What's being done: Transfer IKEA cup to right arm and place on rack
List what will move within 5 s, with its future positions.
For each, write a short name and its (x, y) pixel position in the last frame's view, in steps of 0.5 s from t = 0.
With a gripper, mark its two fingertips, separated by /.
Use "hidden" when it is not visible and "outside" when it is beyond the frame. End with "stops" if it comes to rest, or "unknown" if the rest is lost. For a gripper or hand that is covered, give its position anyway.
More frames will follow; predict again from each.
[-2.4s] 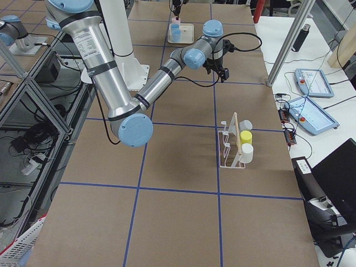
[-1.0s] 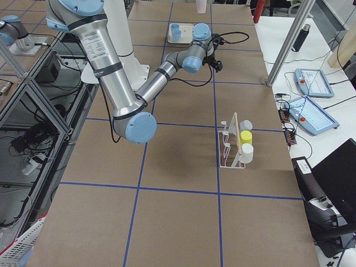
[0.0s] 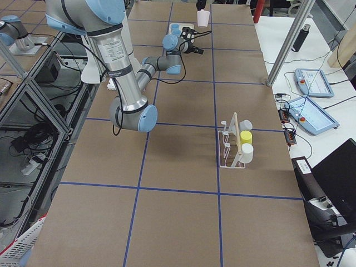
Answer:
pink cup: (203, 18) (200, 23) (198, 28) (197, 30) (197, 31) (196, 32) (197, 32) (197, 32) (200, 34) (210, 43) (218, 64)
robot's left gripper: (202, 16)/(202, 16) (198, 24)/(198, 24) (196, 27)/(196, 27) (195, 30)/(195, 30) (195, 30)/(195, 30) (195, 30)/(195, 30) (195, 30)/(195, 30) (196, 29)/(197, 27) (203, 19)/(205, 15) (207, 13)/(208, 13) (208, 5)/(207, 7)
robot's right gripper: (191, 48)/(202, 52) (190, 46)/(201, 49) (190, 43)/(201, 46) (190, 40)/(202, 42) (191, 38)/(203, 40) (193, 35)/(204, 38) (194, 34)/(203, 36) (194, 35)/(202, 37) (197, 37)/(205, 38) (207, 47)/(216, 48) (219, 65)/(230, 63)

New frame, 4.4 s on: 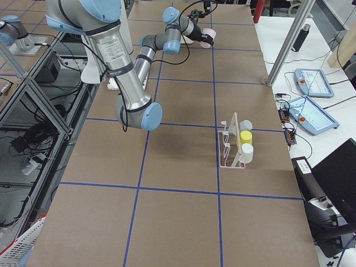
pink cup: (207, 38) (216, 59) (224, 80) (231, 99) (231, 109) (230, 119) (230, 126) (229, 128) (228, 129) (227, 132) (224, 137)
robot's left gripper: (207, 15)/(208, 14) (208, 7)/(207, 9) (208, 3)/(206, 6) stops
robot's right gripper: (205, 43)/(213, 44) (216, 59)/(227, 59) (223, 84)/(237, 80) (228, 110)/(242, 103) (228, 122)/(242, 116) (227, 129)/(240, 123) (226, 133)/(239, 127) (226, 135)/(238, 130) stops

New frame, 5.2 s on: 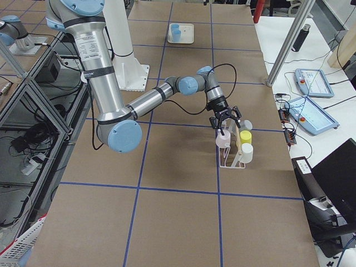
light blue cup: (176, 35) (176, 35) (176, 35) (176, 35) (176, 35) (176, 35) (177, 34) (179, 31) (181, 29) (185, 25) (191, 21)
robot's left gripper: (207, 3)/(205, 5) (207, 2)/(205, 5) (202, 9)/(200, 13) (191, 22)/(189, 26) (183, 27)/(180, 31) (182, 29)/(178, 32) (181, 29)/(178, 32) (179, 31)/(179, 31) (180, 27)/(180, 27) (186, 20)/(186, 20) (191, 19)/(191, 19)
robot's right gripper: (224, 136)/(239, 129) (225, 122)/(240, 114) (214, 103)/(231, 98) (205, 78)/(220, 82) (202, 74)/(215, 80) stops

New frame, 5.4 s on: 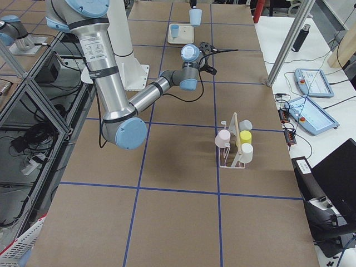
light blue cup: (195, 17) (195, 15) (193, 21) (191, 28) (190, 33) (191, 34) (190, 36) (190, 36) (193, 39) (201, 47) (209, 54)
robot's left gripper: (195, 15)/(195, 15) (194, 13)/(194, 13) (193, 21)/(193, 21) (190, 27)/(190, 27) (190, 29)/(190, 29) (190, 31)/(190, 31) (190, 33)/(190, 33) (190, 34)/(190, 34) (190, 34)/(190, 33) (191, 31)/(193, 27) (197, 29)/(199, 26)
robot's right gripper: (201, 68)/(213, 74) (195, 57)/(207, 62) (185, 50)/(198, 54) (184, 49)/(197, 51) (184, 45)/(197, 46) (184, 44)/(197, 45) (184, 44)/(197, 44) (185, 43)/(196, 43) (186, 44)/(196, 44) (188, 46)/(197, 46) (197, 57)/(206, 57)

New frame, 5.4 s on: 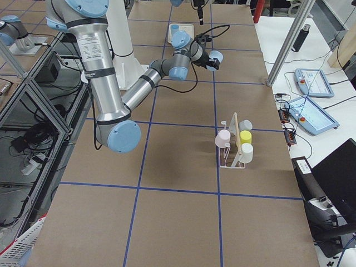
light blue cup: (214, 60) (220, 91) (223, 113) (227, 128) (230, 143) (228, 144) (225, 145) (226, 146) (227, 146) (227, 146) (230, 143)
robot's left gripper: (201, 25)/(202, 25) (203, 14)/(200, 16) (203, 6)/(200, 8) stops
robot's right gripper: (207, 66)/(216, 66) (217, 95)/(228, 93) (221, 126)/(233, 121) (229, 149)/(242, 142) (229, 151)/(241, 143) (226, 151)/(237, 143) (224, 151)/(234, 143) (225, 150)/(235, 143) (227, 149)/(236, 142) (228, 150)/(237, 142) (230, 147)/(239, 140)

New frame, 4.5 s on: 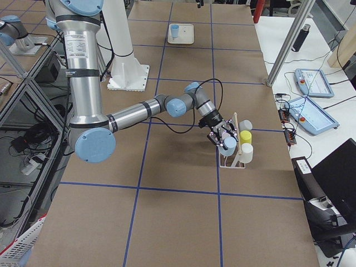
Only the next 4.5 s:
robot's left gripper: (202, 6)/(199, 8) (202, 6)/(199, 8) (203, 6)/(200, 8) (203, 6)/(200, 8) (202, 6)/(200, 8) (198, 9)/(196, 12) (188, 14)/(185, 18) (182, 16)/(179, 20) (179, 20)/(176, 25) (178, 23)/(175, 27)
robot's right gripper: (228, 150)/(237, 142) (230, 147)/(239, 140) (230, 146)/(240, 138) (230, 144)/(241, 135) (230, 133)/(243, 124) (217, 119)/(233, 113) (205, 89)/(220, 93) (199, 79)/(211, 86) stops

